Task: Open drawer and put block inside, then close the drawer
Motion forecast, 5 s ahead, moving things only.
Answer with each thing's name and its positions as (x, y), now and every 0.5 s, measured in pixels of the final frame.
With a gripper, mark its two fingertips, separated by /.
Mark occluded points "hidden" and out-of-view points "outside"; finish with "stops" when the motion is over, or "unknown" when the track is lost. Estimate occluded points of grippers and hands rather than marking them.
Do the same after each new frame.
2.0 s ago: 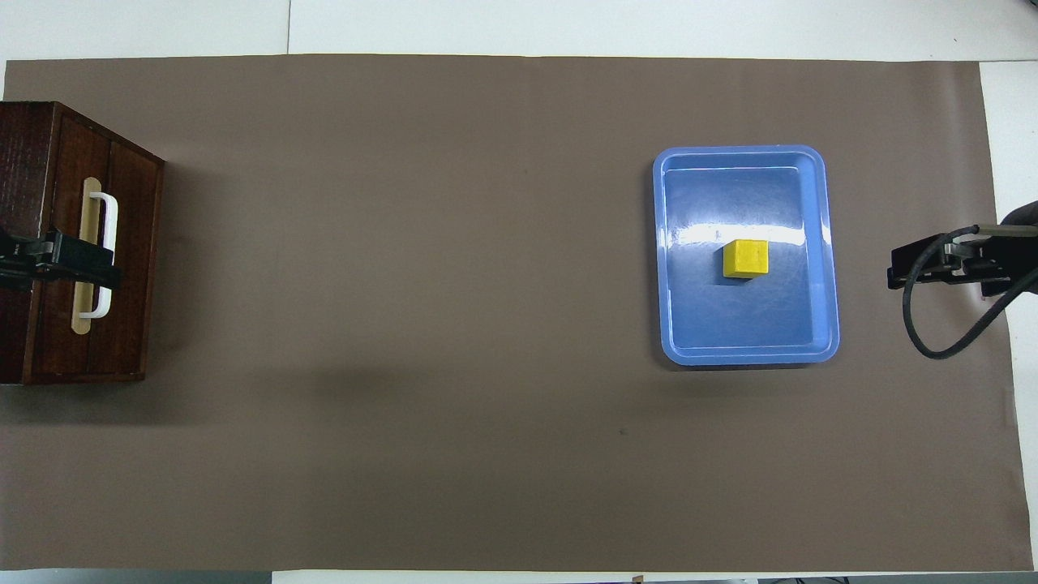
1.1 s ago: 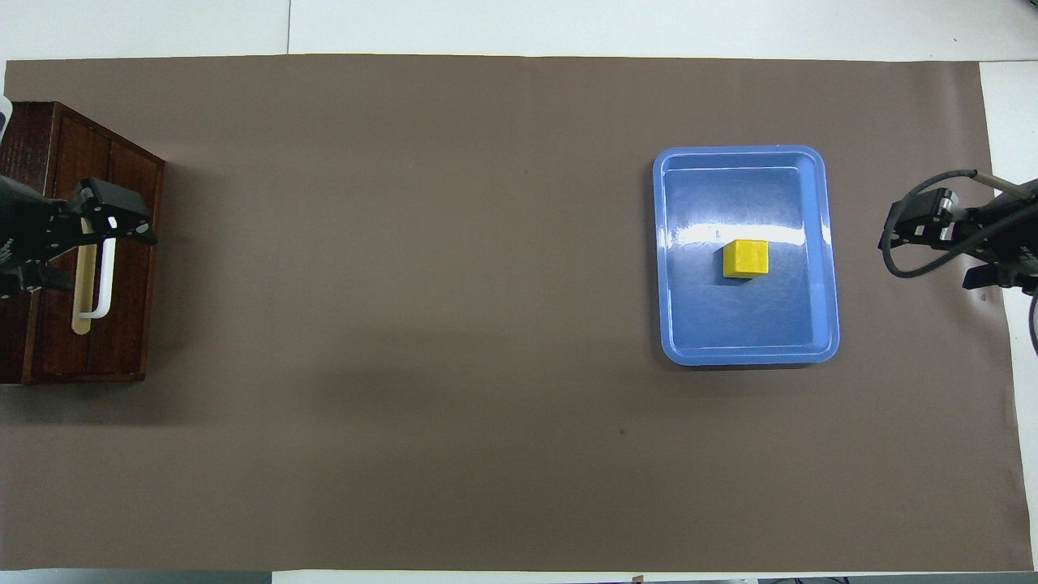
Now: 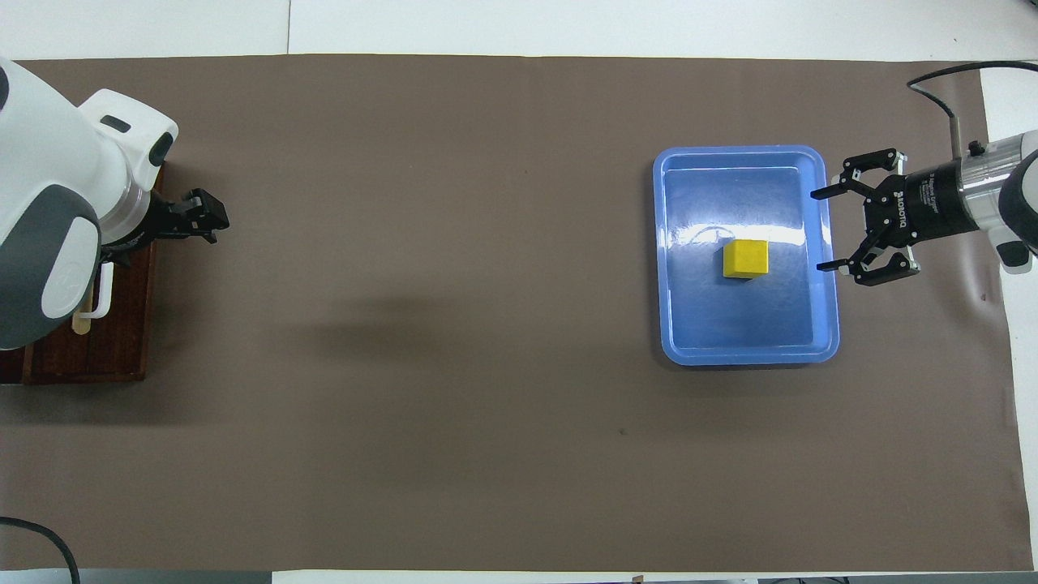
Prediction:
yellow block: (746, 258) (746, 258) (746, 258) (746, 258) (746, 258) (746, 258) (746, 258) (738, 249) (714, 216) (645, 201) (561, 206)
wooden drawer with white handle: (19, 245) (19, 245) (19, 245) (19, 245) (57, 245) (105, 247) (125, 247) stops
robot's left gripper: (196, 250)/(113, 249) (175, 253)/(99, 249) (172, 244)/(98, 238) (180, 241)/(108, 235) (225, 229)/(155, 231) (283, 226)/(217, 233) (300, 223)/(234, 231) (282, 211)/(212, 224) (274, 191)/(208, 225) (235, 168)/(198, 241) (239, 166)/(248, 246)
robot's right gripper: (804, 275)/(799, 213) (791, 284)/(786, 224) (776, 286)/(773, 229) (764, 277)/(763, 220) (758, 280)/(758, 225) (755, 283)/(756, 229) (751, 280)/(750, 237) (743, 275)/(742, 243) (735, 238)/(732, 204) (640, 222)/(637, 186) (559, 221)/(559, 183)

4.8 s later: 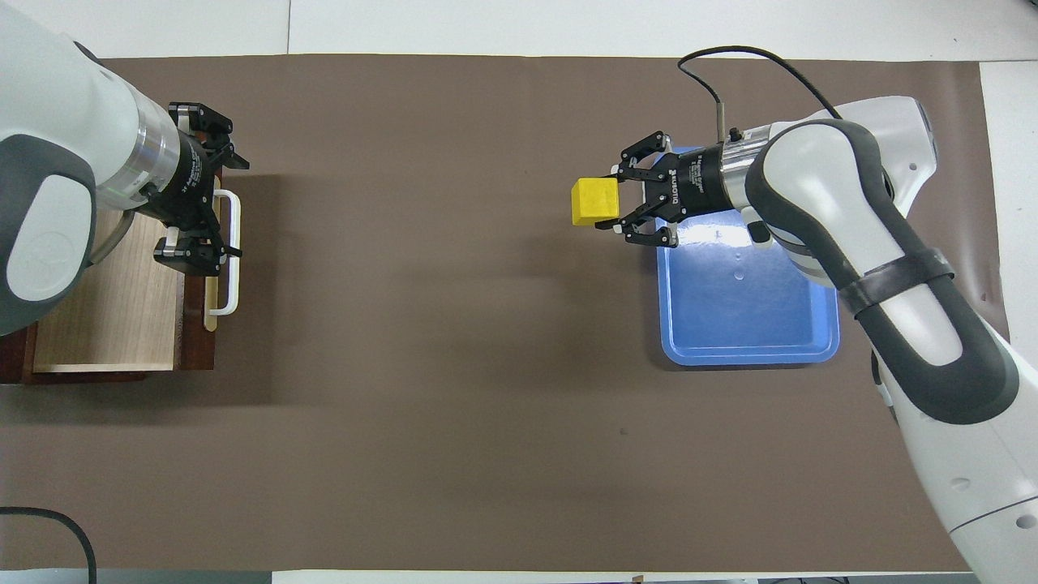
yellow block: (594, 201) (517, 212) (455, 222) (439, 229) (435, 230) (435, 230) (436, 231) (434, 236) (433, 237) (432, 237) (344, 204)
robot's left gripper: (236, 167)/(231, 248) (285, 176)/(293, 253) (317, 167)/(341, 234) (372, 178)/(391, 246) (394, 188)/(402, 257) (417, 194)/(422, 264) (429, 206)/(432, 274) (428, 216)/(429, 256) (427, 215)/(429, 255) (427, 217)/(428, 257) (343, 182)/(345, 226)
robot's right gripper: (598, 223)/(596, 186) (489, 234)/(490, 196) (462, 245)/(463, 207) (443, 253)/(442, 214) (444, 253)/(443, 214) (444, 252)/(443, 213) (445, 252)/(444, 213) (443, 261)/(441, 222) (443, 260)/(441, 221) (448, 263)/(447, 201) (490, 239)/(492, 173)

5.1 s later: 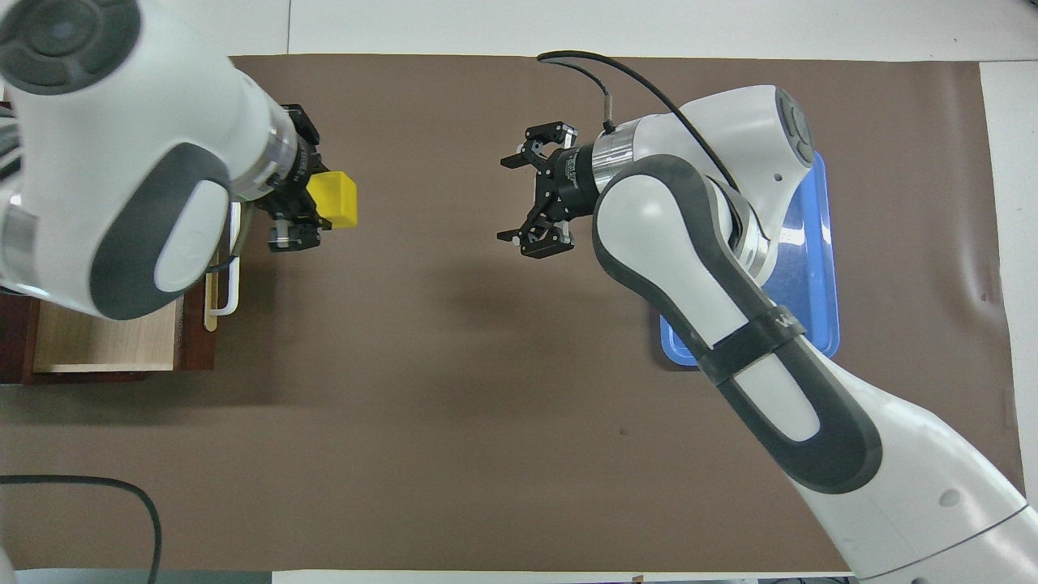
yellow block: (332, 200) (107, 195) (104, 222) (146, 250) (149, 253) (151, 255) (153, 258) (119, 257) hidden hidden hidden
wooden drawer with white handle: (127, 245) (127, 245) (127, 245) (127, 245) (127, 245) (127, 245) (127, 245) (108, 244) (48, 245) (29, 245) (19, 245)
robot's left gripper: (320, 176)/(322, 221) (83, 169)/(82, 217) (101, 207)/(106, 248) (138, 231)/(142, 269) (129, 220)/(134, 272) (163, 175)/(168, 248) (219, 200)/(221, 266) (179, 197)/(182, 263) (103, 199)/(105, 266) (61, 199)/(62, 267) (74, 183)/(52, 257)
robot's right gripper: (500, 234)/(503, 167) (600, 249)/(593, 177) (738, 282)/(700, 215) (876, 310)/(808, 259) (931, 305)/(845, 279) (942, 281)/(856, 282) (952, 282)/(866, 281) (961, 279)/(873, 283) (960, 288)/(872, 292) stops

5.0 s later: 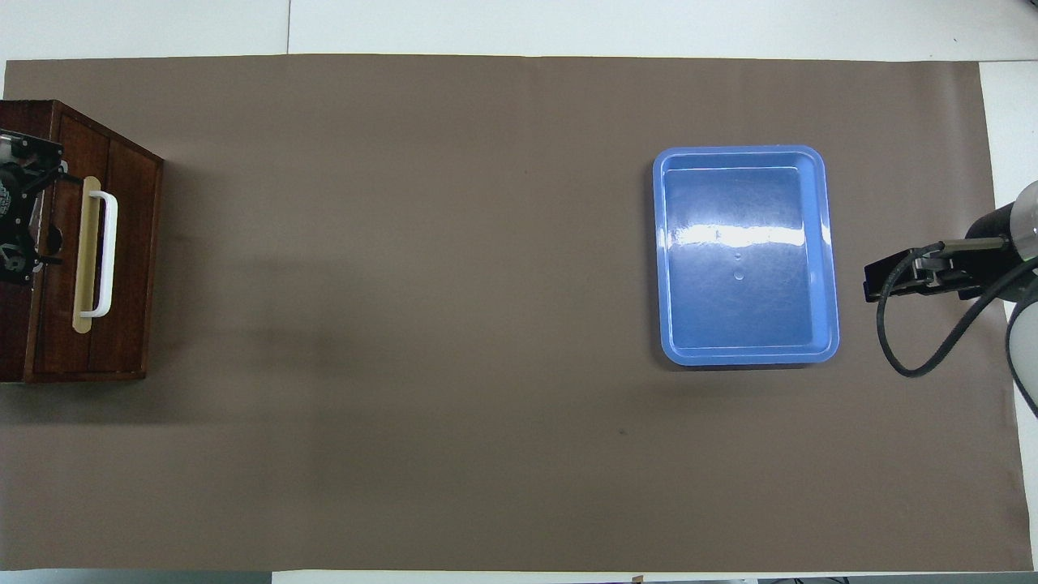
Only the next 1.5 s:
robot's left gripper: (72, 183)/(51, 256) (132, 218)/(54, 265) (95, 261)/(4, 275) (95, 268)/(6, 278)

